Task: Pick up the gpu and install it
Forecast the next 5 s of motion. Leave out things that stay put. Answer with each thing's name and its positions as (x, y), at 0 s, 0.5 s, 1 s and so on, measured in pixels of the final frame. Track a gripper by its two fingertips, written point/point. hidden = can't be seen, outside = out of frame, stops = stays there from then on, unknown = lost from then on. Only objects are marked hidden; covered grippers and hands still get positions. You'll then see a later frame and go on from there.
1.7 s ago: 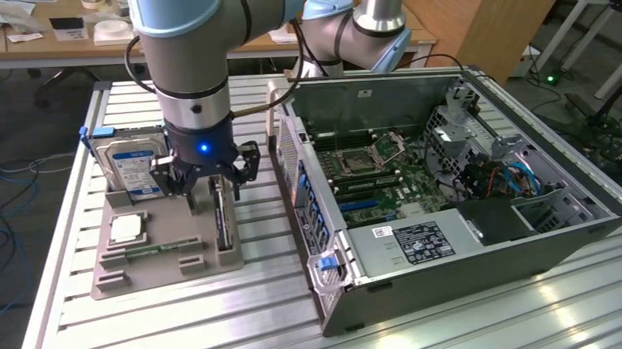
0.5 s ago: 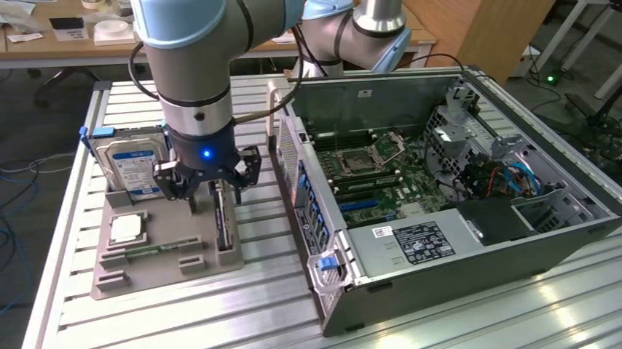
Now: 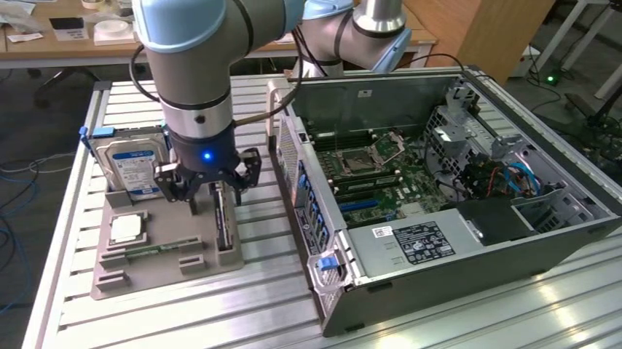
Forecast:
robot gripper: (194, 214)/(239, 206) (195, 216)/(239, 208) (196, 219)/(239, 210) (196, 222)/(240, 213) (197, 223)/(240, 214) (197, 223)/(240, 214) (197, 223)/(240, 214) (197, 224)/(240, 216) (200, 225)/(238, 217) (204, 224)/(234, 218) (208, 224)/(231, 219)

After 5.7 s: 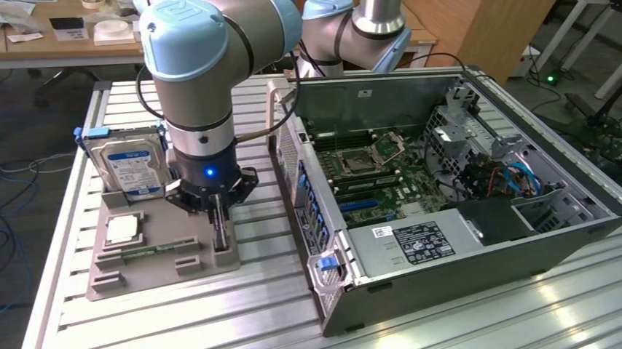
graphics card: (219, 219) (219, 219) (219, 219) (219, 218) (219, 215) (218, 212) (218, 209) (217, 206) (217, 203) (216, 200) (215, 198)
robot gripper: (212, 223)/(226, 220) (212, 223)/(226, 220) (212, 223)/(226, 220) (212, 222)/(226, 219) (211, 218)/(226, 215) (210, 215)/(226, 212) (210, 211)/(226, 209) (209, 208)/(225, 205) (208, 205)/(225, 202) (208, 202)/(224, 199) (207, 199)/(224, 197)

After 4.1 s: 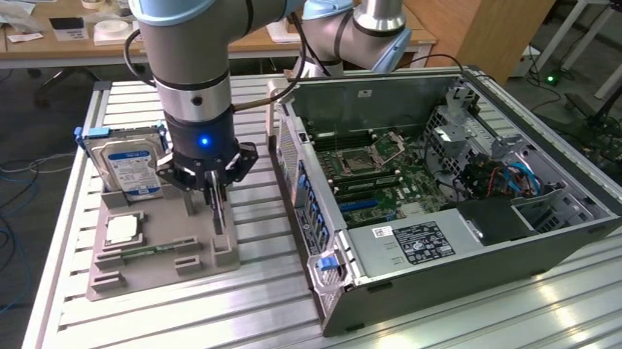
graphics card: (217, 203) (216, 200) (215, 197) (214, 195) (214, 191) (213, 188) (212, 185) (212, 180) (211, 176) (209, 166) (207, 155)
robot gripper: (208, 205)/(224, 202) (208, 202)/(224, 199) (207, 199)/(224, 196) (207, 196)/(223, 194) (206, 193)/(223, 190) (205, 191)/(223, 188) (204, 188)/(222, 185) (203, 183)/(221, 180) (202, 179)/(221, 176) (200, 169)/(220, 166) (199, 159)/(218, 156)

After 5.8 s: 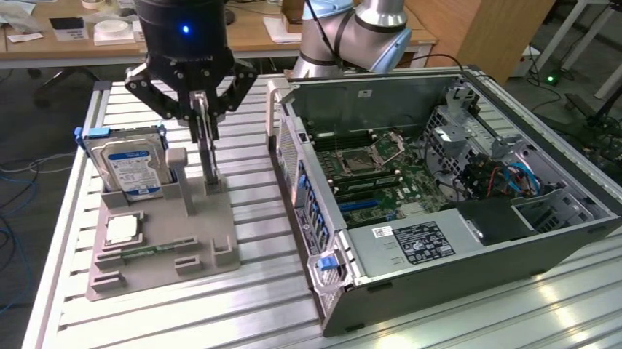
graphics card: (204, 136) (202, 121) (200, 111) (202, 111) (208, 110) (217, 109) (224, 108) (231, 107) (238, 107) (245, 106) (252, 106)
robot gripper: (194, 142)/(216, 139) (192, 130)/(214, 127) (190, 121)/(213, 119) (191, 121)/(214, 119) (197, 121)/(220, 118) (205, 120)/(227, 117) (212, 120)/(234, 117) (219, 119)/(241, 116) (227, 119)/(247, 116) (233, 118)/(254, 115) (240, 117)/(260, 115)

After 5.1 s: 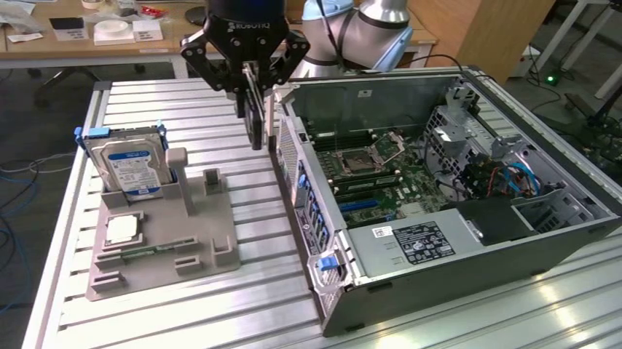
graphics card: (254, 106) (262, 105) (270, 105) (279, 104) (287, 104) (294, 103) (302, 103) (309, 103) (316, 103) (323, 102) (330, 102)
robot gripper: (241, 117)/(261, 114) (249, 117)/(269, 114) (258, 116)/(277, 113) (266, 116)/(285, 113) (274, 115)/(292, 112) (281, 114)/(299, 111) (288, 114)/(306, 111) (295, 113)/(313, 110) (302, 112)/(320, 109) (308, 112)/(326, 109) (315, 111)/(333, 109)

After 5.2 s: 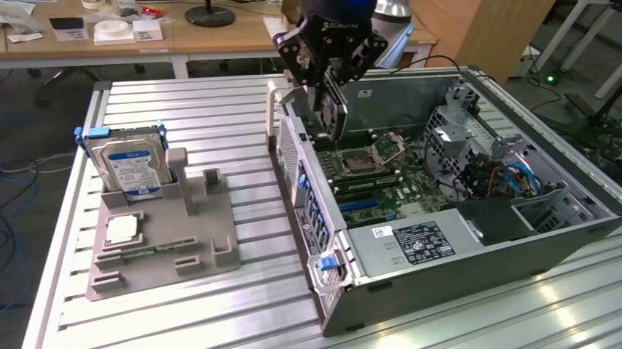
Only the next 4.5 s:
graphics card: (333, 102) (339, 102) (344, 102) (351, 102) (357, 102) (363, 102) (370, 102) (378, 101) (386, 101) (391, 101)
robot gripper: (318, 111)/(335, 109) (322, 111)/(340, 108) (327, 111)/(344, 108) (333, 110)/(350, 107) (338, 110)/(356, 107) (345, 109)/(362, 106) (351, 108)/(369, 106) (359, 108)/(377, 105) (367, 107)/(384, 105) (372, 107)/(389, 105)

